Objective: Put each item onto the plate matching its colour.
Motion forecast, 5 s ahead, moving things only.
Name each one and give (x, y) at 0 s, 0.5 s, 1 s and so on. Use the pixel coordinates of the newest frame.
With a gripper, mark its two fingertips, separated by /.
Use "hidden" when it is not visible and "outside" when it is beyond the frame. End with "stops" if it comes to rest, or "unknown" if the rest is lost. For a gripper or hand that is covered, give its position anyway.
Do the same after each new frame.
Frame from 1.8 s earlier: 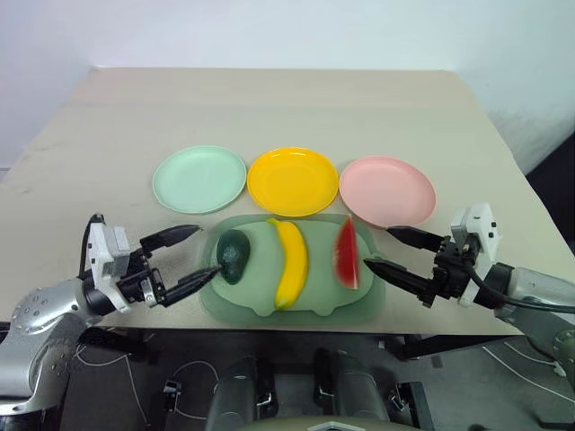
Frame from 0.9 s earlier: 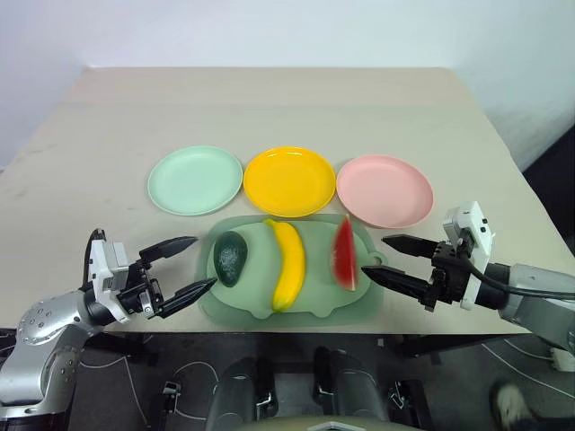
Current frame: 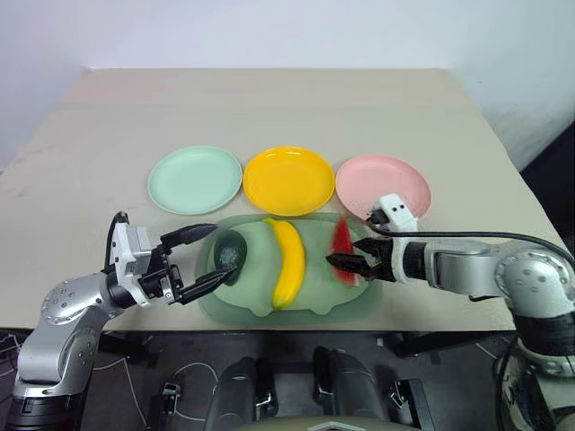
watermelon slice: (344, 254) (352, 254) (366, 216) (378, 191) (379, 181) (376, 177) (375, 176) (373, 177) (371, 179) stops
yellow banana: (289, 264) (290, 263) (289, 263) (284, 263) (282, 263) (283, 262) (281, 263) (277, 264) (277, 264) (290, 254) (290, 209)
dark green avocado: (230, 257) (231, 256) (230, 257) (225, 257) (223, 257) (224, 257) (222, 258) (218, 260) stops
left gripper: (218, 226)/(237, 267) (214, 233)/(233, 274) (213, 235)/(231, 276) (213, 235)/(231, 276) (214, 237)/(233, 278) (217, 237)/(236, 279) (216, 231)/(235, 272) (207, 232)/(227, 272) (198, 233)/(219, 273) (197, 233)/(217, 273) (204, 232)/(225, 271)
right gripper: (352, 243)/(325, 258) (356, 243)/(333, 258) (370, 206)/(348, 219) (383, 183)/(363, 193) (389, 169)/(367, 180) (375, 168)/(346, 184) (330, 199)/(301, 215) (297, 222)/(270, 235) (285, 230)/(260, 248) (292, 224)/(271, 242) (293, 182)/(274, 195)

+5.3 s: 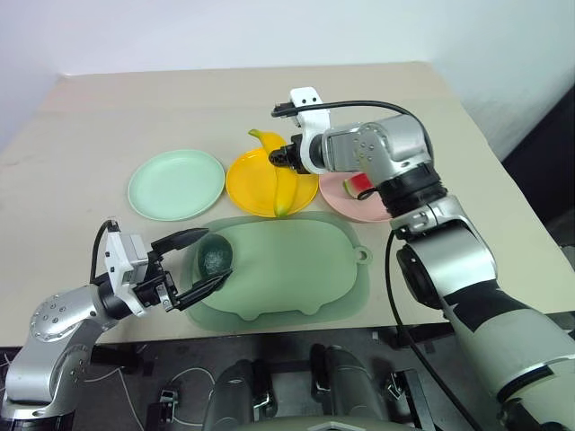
watermelon slice: (366, 181) (364, 181) (361, 181) (365, 180) (373, 180) (377, 181) (379, 182) (381, 182) (385, 183) stops
yellow banana: (281, 171) (278, 167) (280, 167) (278, 171) (278, 178) (282, 178) (283, 178) (285, 178) (288, 178) stops
dark green avocado: (214, 260) (212, 261) (209, 263) (211, 262) (217, 259) (221, 258) (223, 258) (223, 256) (225, 255) (210, 214) (190, 178)
left gripper: (209, 230)/(233, 269) (201, 231)/(224, 270) (193, 234)/(215, 271) (187, 230)/(209, 267) (184, 222)/(210, 255) (176, 214)/(209, 240) (176, 219)/(210, 239) (216, 229)/(249, 248) (212, 241)/(250, 259) (196, 206)/(233, 217) (178, 172)/(211, 180)
right gripper: (287, 147)/(269, 157) (279, 143)/(257, 155) (273, 142)/(248, 157) (288, 141)/(260, 159) (322, 183)/(298, 208) (333, 222)/(314, 257) (319, 228)/(307, 274) (319, 218)/(303, 262) (325, 211)/(306, 253) (325, 211)/(306, 252) (323, 208)/(304, 249)

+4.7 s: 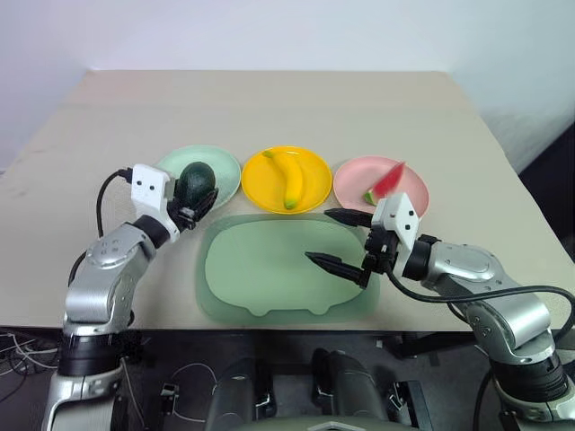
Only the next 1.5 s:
dark green avocado: (195, 186) (187, 173) (190, 179) (178, 177)
left gripper: (181, 180)/(218, 188) (176, 167)/(206, 174) (177, 165)/(214, 171) (169, 162)/(206, 173)
right gripper: (323, 211)/(305, 253) (323, 207)/(304, 246) (323, 199)/(303, 239) (331, 198)/(308, 236)

